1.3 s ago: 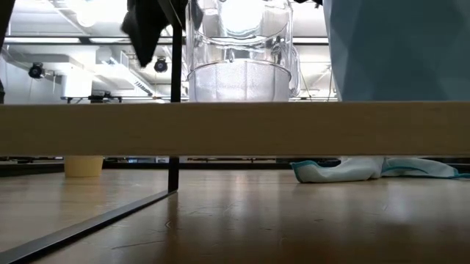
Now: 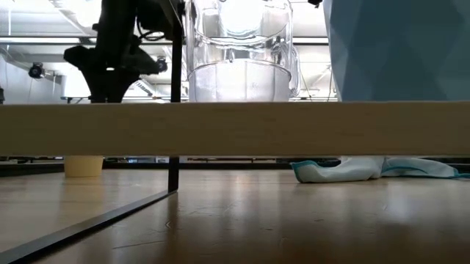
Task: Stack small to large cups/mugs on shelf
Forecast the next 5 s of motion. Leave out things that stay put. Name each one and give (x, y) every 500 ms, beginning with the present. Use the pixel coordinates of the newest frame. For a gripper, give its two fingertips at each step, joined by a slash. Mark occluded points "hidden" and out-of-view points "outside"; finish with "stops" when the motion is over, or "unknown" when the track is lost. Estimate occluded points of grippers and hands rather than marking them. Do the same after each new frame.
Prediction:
tan paper cup: (83, 144) (88, 143) (93, 143) (116, 138) (209, 118) (294, 92) (311, 83) (304, 96) (295, 120) (298, 128) (301, 132)
robot's left gripper: (103, 109)/(113, 110) (103, 115)/(113, 117) (108, 124)/(112, 125) (126, 125)/(126, 125) (205, 79)/(205, 79) (286, 44)/(286, 44) (305, 49)/(305, 49) (297, 54)/(297, 54) (281, 83)/(281, 83) (284, 88)/(284, 88) (290, 95)/(290, 95)
robot's right gripper: (307, 10)/(306, 18) (305, 12)/(304, 19) (306, 11)/(305, 19) (305, 12)/(304, 19) (317, 23)/(318, 28) (355, 24)/(356, 28) (361, 25)/(363, 29) stops

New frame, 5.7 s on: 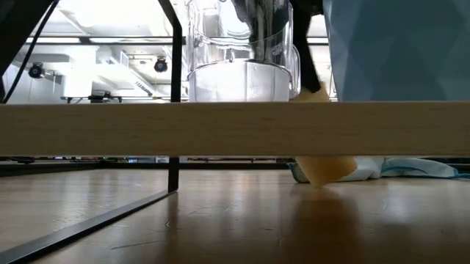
tan paper cup: (311, 135) (343, 139) (343, 139) (344, 139) (344, 139) (344, 139) (345, 139) (349, 138) (333, 138) hidden hidden
robot's left gripper: (312, 86)/(313, 82) (333, 74)/(334, 71) (324, 40)/(326, 35) outside outside stops
robot's right gripper: (362, 31)/(364, 34) (367, 41)/(369, 44) (357, 51)/(360, 55) (355, 82)/(358, 86) (352, 103)/(356, 107) (346, 113)/(354, 121) (345, 113)/(353, 121) (349, 143)/(357, 149) (335, 124)/(340, 130) (341, 129)/(343, 131) (374, 105)/(374, 105)

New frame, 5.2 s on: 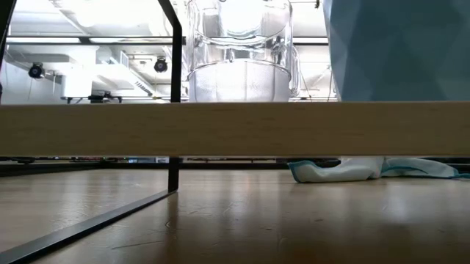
robot's right gripper: (388, 64)/(388, 64) outside outside outside outside outside outside outside outside outside outside

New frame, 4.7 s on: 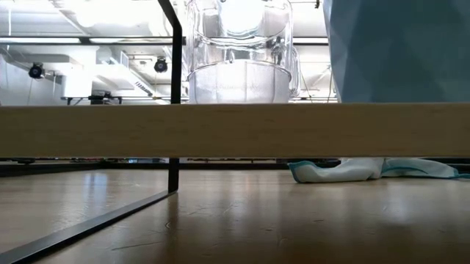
robot's left gripper: outside outside outside (110, 30)/(107, 24) (114, 54)/(111, 50) (115, 58)/(112, 53) (115, 62)/(113, 57) stops
robot's right gripper: outside outside (358, 22)/(358, 23) (359, 45)/(358, 46) (356, 77)/(356, 78) (383, 54)/(381, 56) (410, 20)/(408, 22) stops

